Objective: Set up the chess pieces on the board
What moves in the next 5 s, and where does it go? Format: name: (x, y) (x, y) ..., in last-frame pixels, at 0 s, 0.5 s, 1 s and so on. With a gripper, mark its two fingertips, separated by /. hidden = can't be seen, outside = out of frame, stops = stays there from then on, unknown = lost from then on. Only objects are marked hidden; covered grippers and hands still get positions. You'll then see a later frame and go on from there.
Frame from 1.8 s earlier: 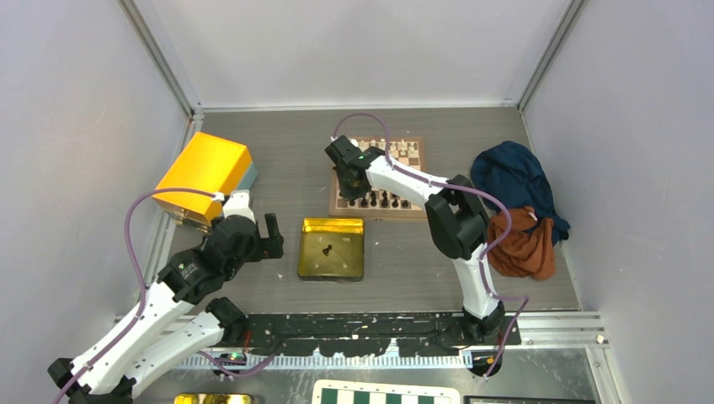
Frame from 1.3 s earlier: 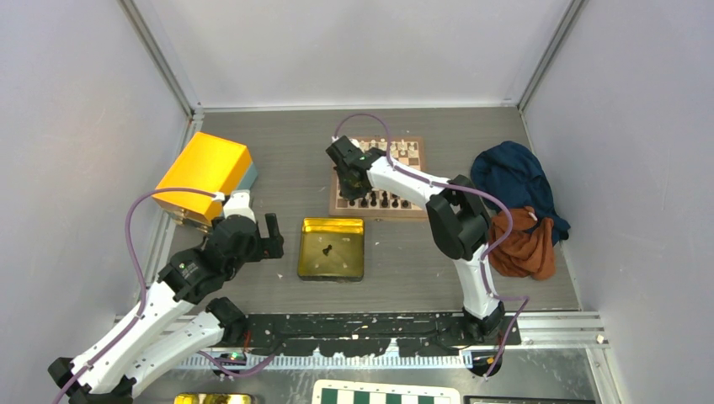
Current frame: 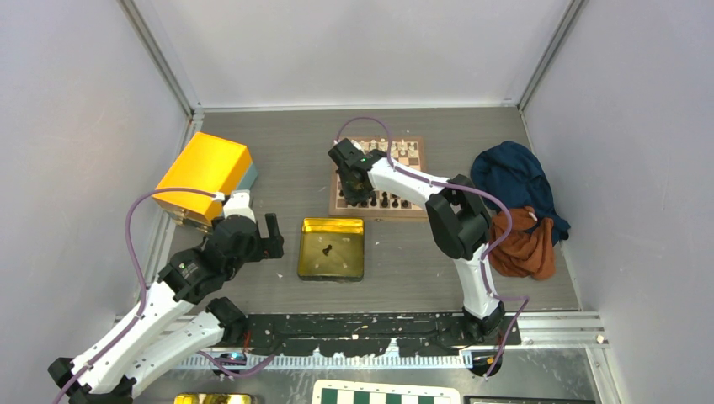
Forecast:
robot's right gripper: (351, 202)/(357, 201) (350, 202)/(356, 200) (350, 201)/(356, 199) (348, 198)/(354, 196) (339, 195)/(347, 192) (320, 215)/(330, 213) (323, 227)/(332, 227) (324, 235)/(333, 236) (328, 246)/(337, 246) stops

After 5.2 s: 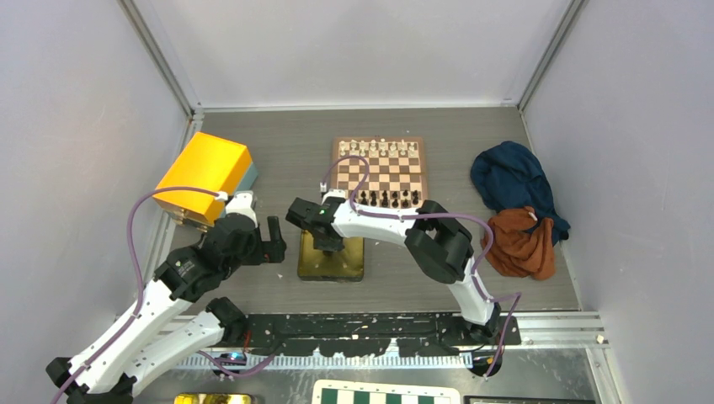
black chess piece: (327, 249) (327, 249) (323, 243) (319, 226) (318, 212) hidden hidden hidden hidden hidden hidden
robot's left gripper: (250, 245)/(285, 244) (251, 245)/(286, 245) (251, 245)/(286, 245) (270, 234)/(302, 234) (289, 219)/(319, 220) (296, 216)/(321, 215) (303, 214)/(319, 213) (305, 215)/(321, 214) (308, 216)/(323, 216) stops
robot's right gripper: (327, 247)/(334, 248) (329, 249)/(331, 249) (330, 247)/(332, 247) (317, 215)/(320, 216) (315, 210)/(317, 210) stops

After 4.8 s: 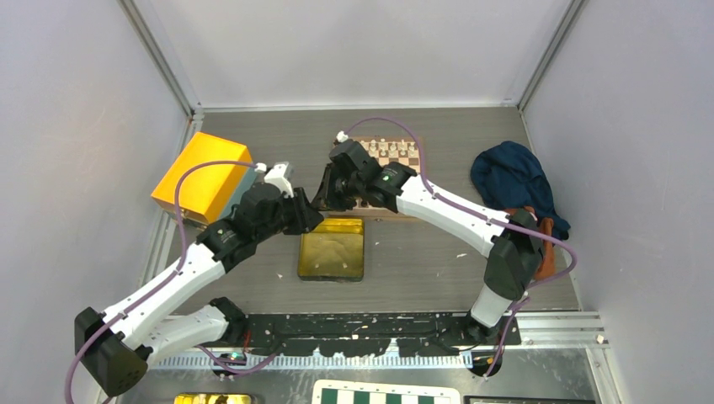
robot's left gripper: (312, 215)/(321, 215) (315, 216)/(320, 216) (313, 215)/(317, 215) (311, 218)/(315, 219) (310, 220)/(315, 220) (309, 222)/(313, 223) (306, 226)/(311, 227) (304, 230)/(308, 231) (318, 252)/(322, 253) (324, 251)/(327, 253) (326, 254)/(329, 256)
robot's right gripper: (311, 209)/(313, 209) (310, 210)/(312, 211) (307, 210)/(309, 211) (305, 213)/(307, 214) (303, 214)/(308, 215) (301, 216)/(308, 218) (303, 217)/(310, 218) (312, 210)/(319, 211) (332, 216)/(338, 218) (337, 235)/(342, 237) (330, 233)/(335, 236)

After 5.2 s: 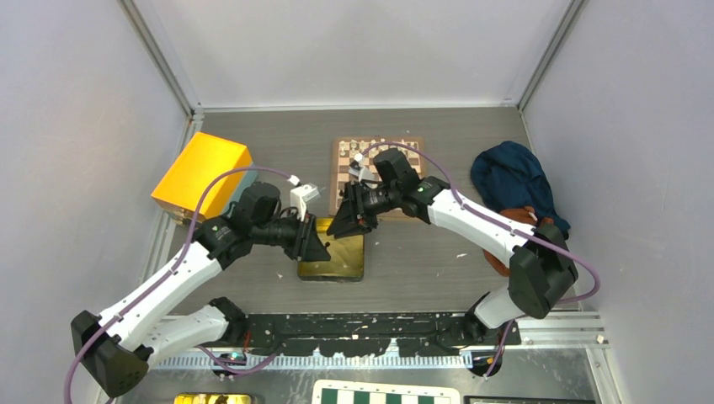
black chess piece: (326, 246) (328, 241) (327, 239) (327, 239) (326, 238) (326, 238) (329, 230) (351, 218) hidden hidden hidden
robot's left gripper: (327, 254)/(329, 256) (328, 249)/(331, 251) (328, 246)/(331, 248) (329, 245)/(332, 247) (329, 245)/(332, 247) (317, 239)/(332, 248) (303, 233)/(321, 242) (296, 234)/(316, 240) (292, 239)/(312, 245) stops
robot's right gripper: (328, 233)/(334, 236) (327, 235)/(332, 238) (325, 235)/(330, 239) (325, 234)/(329, 238) (325, 234)/(327, 236) (325, 233)/(327, 235) (329, 225)/(331, 226) (351, 215)/(354, 215) (341, 209)/(344, 207) (340, 201)/(344, 199) (339, 199)/(342, 197)

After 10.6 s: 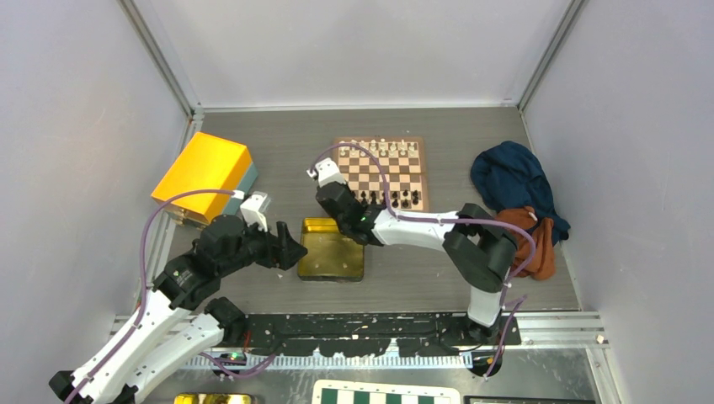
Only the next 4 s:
gold metal tin tray: (331, 249) (331, 249) (331, 249) (331, 249) (325, 250) (306, 248) (288, 237) (287, 219) (289, 214)
robot's left gripper: (285, 243)/(307, 248) (283, 244)/(306, 248) (288, 250)/(310, 251) (296, 248)/(309, 248) (294, 246)/(296, 246) (273, 248)/(274, 248) (250, 237)/(251, 237) (254, 221)/(255, 221) (247, 211)/(274, 210)
robot's right gripper: (335, 196)/(340, 193) (358, 193)/(365, 191) (401, 210)/(407, 209) (417, 208)/(421, 207) (421, 204)/(424, 204) (420, 200)/(423, 200) (422, 196)/(425, 196) (432, 191)/(437, 191) (436, 176)/(464, 181)

